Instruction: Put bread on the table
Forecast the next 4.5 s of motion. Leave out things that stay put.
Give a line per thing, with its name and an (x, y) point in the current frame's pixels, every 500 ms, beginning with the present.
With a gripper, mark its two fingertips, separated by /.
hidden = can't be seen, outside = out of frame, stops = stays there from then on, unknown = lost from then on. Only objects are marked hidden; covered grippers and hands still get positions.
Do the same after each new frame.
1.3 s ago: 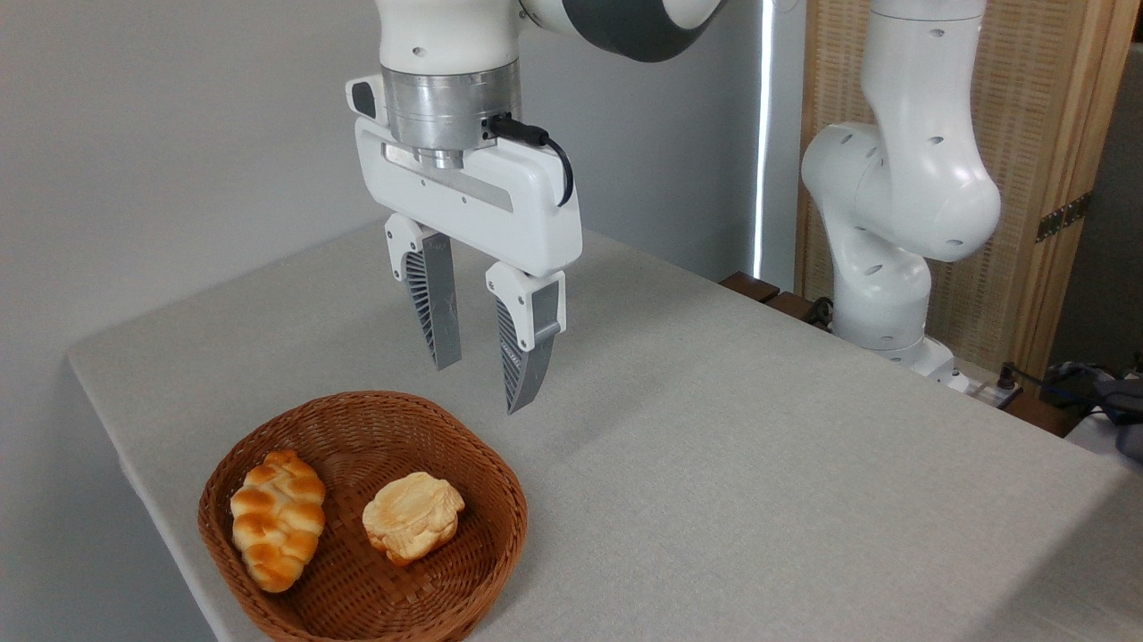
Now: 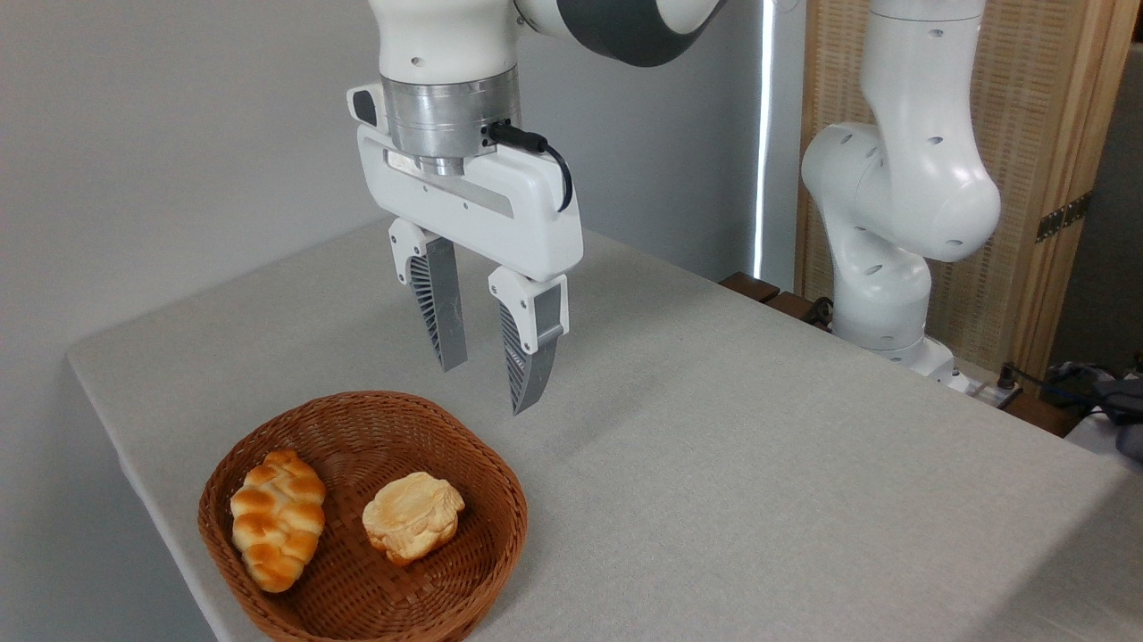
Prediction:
round pale bread roll: (413, 517) (413, 517) (413, 517) (413, 517) (413, 519) (417, 523) (417, 524) (389, 479) (452, 439) (540, 404)
robot gripper: (446, 371)/(516, 416) (426, 410)/(489, 456) (406, 450)/(461, 497) (389, 485)/(439, 531) (393, 499)/(439, 547) (396, 508)/(435, 549) (397, 513)/(428, 545) (371, 464)/(401, 493) (433, 425)/(466, 452) (519, 393)/(555, 418)

